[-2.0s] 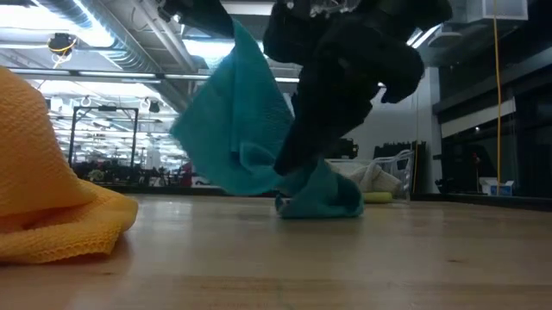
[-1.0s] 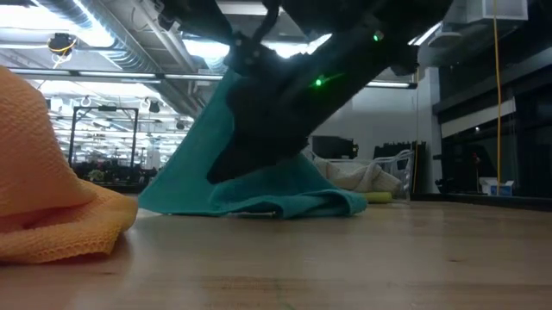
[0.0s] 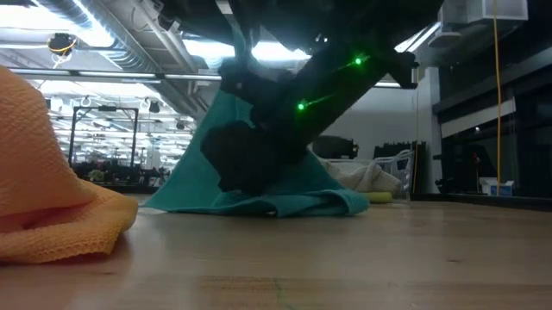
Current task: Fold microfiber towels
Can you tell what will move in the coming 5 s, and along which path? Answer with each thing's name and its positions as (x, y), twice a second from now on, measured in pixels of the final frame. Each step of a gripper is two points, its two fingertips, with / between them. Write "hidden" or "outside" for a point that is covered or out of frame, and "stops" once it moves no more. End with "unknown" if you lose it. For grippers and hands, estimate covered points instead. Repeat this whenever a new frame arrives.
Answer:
teal microfiber towel: (248, 165) (245, 164) (244, 160) (272, 129) (325, 83) (328, 115) (350, 135) (365, 166) (362, 211) (367, 214) (367, 214)
robot's left gripper: (237, 42)/(237, 42) (237, 42)/(237, 42) (237, 43)/(237, 43) (236, 44)/(236, 44) (223, 36)/(223, 36) (225, 53)/(225, 53) (189, 71)/(189, 71) (218, 109)/(218, 109) (243, 121)/(247, 120) (385, 77)/(392, 69) (463, 123)/(480, 124)
robot's right gripper: (223, 191)/(239, 179) (229, 208)/(236, 202) (224, 160)/(224, 160) (292, 38)/(292, 38) outside (382, 6)/(382, 6) outside (440, 68)/(440, 68) (444, 109)/(437, 113) (435, 105)/(429, 104) (438, 68)/(435, 68)

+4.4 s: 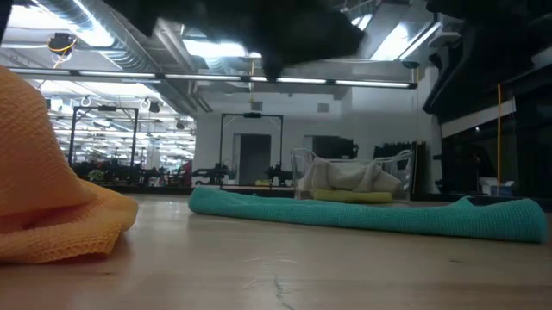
teal microfiber towel: (367, 214) (367, 214) (367, 214) (367, 214) (358, 199) (326, 187) (274, 189) (250, 196) (233, 196) (223, 195) (221, 196)
robot's left gripper: (358, 52)/(363, 42) (453, 119)/(468, 119) (479, 185)/(499, 194) (484, 221)/(507, 234) (459, 126)/(459, 126) (353, 125)/(353, 125) (265, 141)/(265, 141) (216, 173)/(216, 174) (180, 132)/(185, 144) (258, 131)/(268, 136) (264, 146)/(281, 153)
robot's right gripper: (435, 111)/(427, 112) (439, 73)/(437, 73) (438, 64)/(436, 65) (438, 64)/(436, 66) (442, 66)/(439, 68) (445, 68)/(442, 70) (447, 68)/(443, 70) (447, 69)/(444, 70) (447, 69)/(444, 71) (452, 70)/(448, 72) (455, 71)/(451, 73)

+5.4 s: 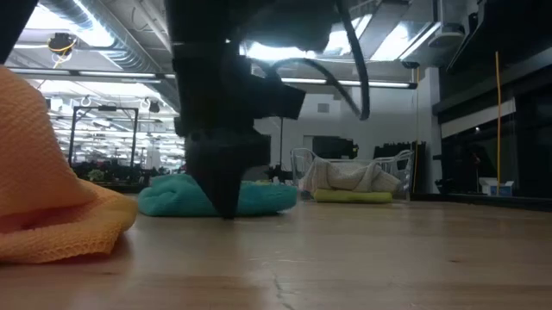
teal microfiber towel: (217, 197) (242, 162) (267, 128) (315, 106) (341, 134) (343, 157) stops
robot's left gripper: (222, 191)/(228, 214) (212, 218)/(212, 219) (257, 96)/(257, 96) (323, 65)/(323, 65) (333, 129)/(333, 129) (335, 138)/(339, 142) (298, 53)/(305, 51) outside (124, 38)/(115, 26) outside outside
robot's right gripper: (457, 72)/(452, 74) (457, 72)/(453, 74) (461, 73)/(456, 76) (461, 73)/(456, 76) (465, 75)/(460, 77) (470, 75)/(464, 78) (470, 76)/(464, 79) (374, 68)/(368, 72) (253, 119)/(248, 120) (356, 120)/(349, 119) (356, 114)/(351, 111)

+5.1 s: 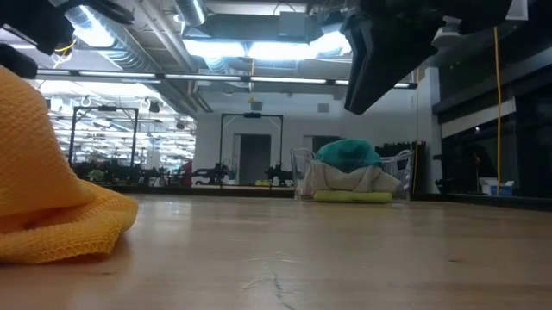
orange microfiber towel: (45, 188) (45, 188) (52, 168) (248, 140) (279, 150) (285, 162) (275, 178) (269, 187) (269, 188) (277, 178) (295, 154)
robot's left gripper: outside outside (108, 113)/(108, 113) (273, 15)/(273, 15) outside (243, 83)/(243, 83) (220, 103)/(220, 103) (193, 143)/(193, 143) (195, 144)/(195, 144) stops
robot's right gripper: (357, 114)/(351, 112) (360, 115)/(354, 113) (394, 100)/(389, 95) (433, 42)/(433, 39) (438, 96)/(441, 93) (380, 60)/(377, 64) (343, 145)/(342, 141) (305, 173)/(311, 167) (279, 208)/(288, 196) (288, 197)/(291, 193) (317, 133)/(317, 132)

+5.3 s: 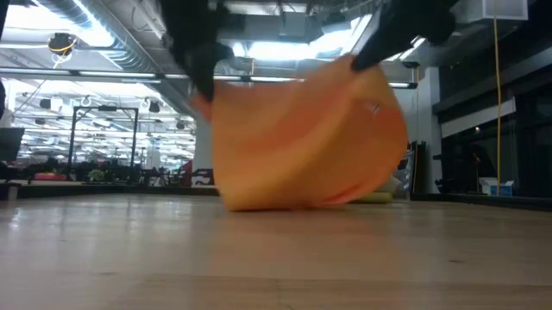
orange microfiber towel: (306, 139) (327, 88) (333, 74) (333, 75) (333, 78) (338, 90) (352, 107) (362, 114) (368, 129) (374, 169) (373, 196)
robot's left gripper: (210, 101)/(210, 101) outside (238, 12)/(238, 12) (240, 17)/(240, 17) (247, 21)/(247, 21) (247, 25)/(247, 25) (244, 29)/(244, 29) (218, 54)/(218, 54) (166, 82)/(166, 82) (230, 100)/(230, 100) (231, 130)/(234, 132)
robot's right gripper: (352, 72)/(352, 72) (394, 38)/(394, 38) outside outside outside (398, 29)/(398, 29) (396, 30)/(396, 30) (417, 11)/(416, 11) outside (464, 127)/(463, 127) (501, 178)/(483, 176)

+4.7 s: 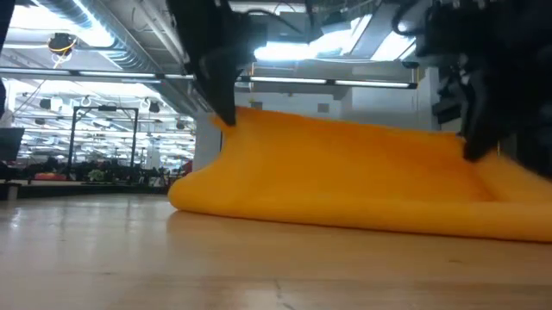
orange microfiber towel: (371, 181) (374, 205) (375, 215) (375, 215) (376, 216) (377, 216) (378, 216) (378, 215) (378, 211) (374, 207) (345, 189)
robot's left gripper: (232, 123)/(232, 123) (232, 126)/(237, 130) (297, 139)/(302, 140) (308, 180)/(313, 185) (308, 182)/(314, 187) (308, 182)/(314, 187) (368, 130)/(376, 128) (358, 134)/(366, 134) (298, 131)/(302, 133) (289, 100)/(294, 100) outside
robot's right gripper: (474, 160)/(470, 160) (516, 177)/(494, 172) (530, 189)/(490, 187) (496, 208)/(478, 195) (518, 188)/(486, 184) (505, 186)/(497, 172) outside outside (498, 244)/(465, 230) (480, 199)/(468, 196) (387, 141)/(386, 141)

